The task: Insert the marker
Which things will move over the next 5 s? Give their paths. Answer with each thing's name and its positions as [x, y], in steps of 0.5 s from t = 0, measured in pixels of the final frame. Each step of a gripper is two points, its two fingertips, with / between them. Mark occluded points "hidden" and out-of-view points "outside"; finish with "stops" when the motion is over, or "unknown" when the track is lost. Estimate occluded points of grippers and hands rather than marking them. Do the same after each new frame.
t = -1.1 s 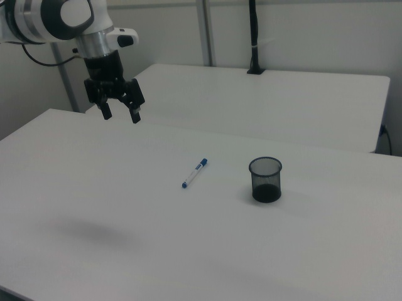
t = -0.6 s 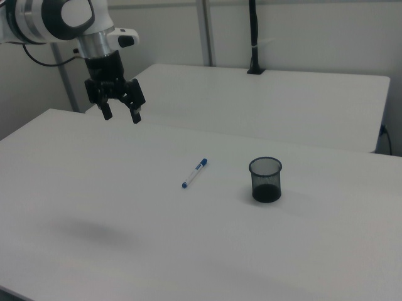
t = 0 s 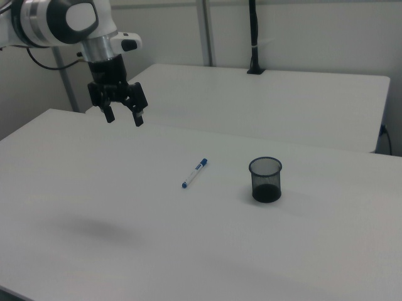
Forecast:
blue and white marker: [195, 173] [195, 173] [195, 173] [195, 173] [195, 173] [195, 173] [195, 173] [195, 173] [196, 172] [208, 164] [232, 148]
gripper: [140, 124]/[114, 121] [162, 129]/[137, 126] [183, 140]/[159, 136] [192, 147]/[169, 142] [196, 157]/[174, 152] [206, 159]/[186, 154] [209, 165]/[195, 161] [206, 167]/[198, 165] [205, 166]/[201, 165] [212, 152]/[208, 151] [233, 130]/[229, 129]

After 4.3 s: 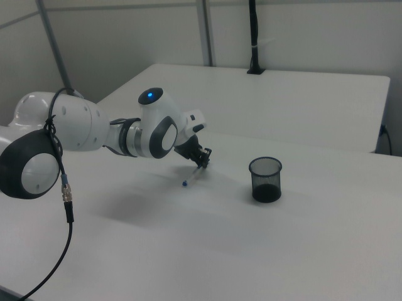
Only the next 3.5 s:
blue and white marker: [196, 171] [221, 155] [246, 140] [263, 134] [265, 148] [266, 163] [268, 173] [268, 173]
gripper: [206, 165]/[202, 164] [222, 138]/[218, 137] [251, 124]/[247, 123] [281, 126]/[277, 125] [286, 141]/[281, 139] [288, 140]/[275, 135] [241, 122]/[218, 117] [182, 111]/[160, 107]

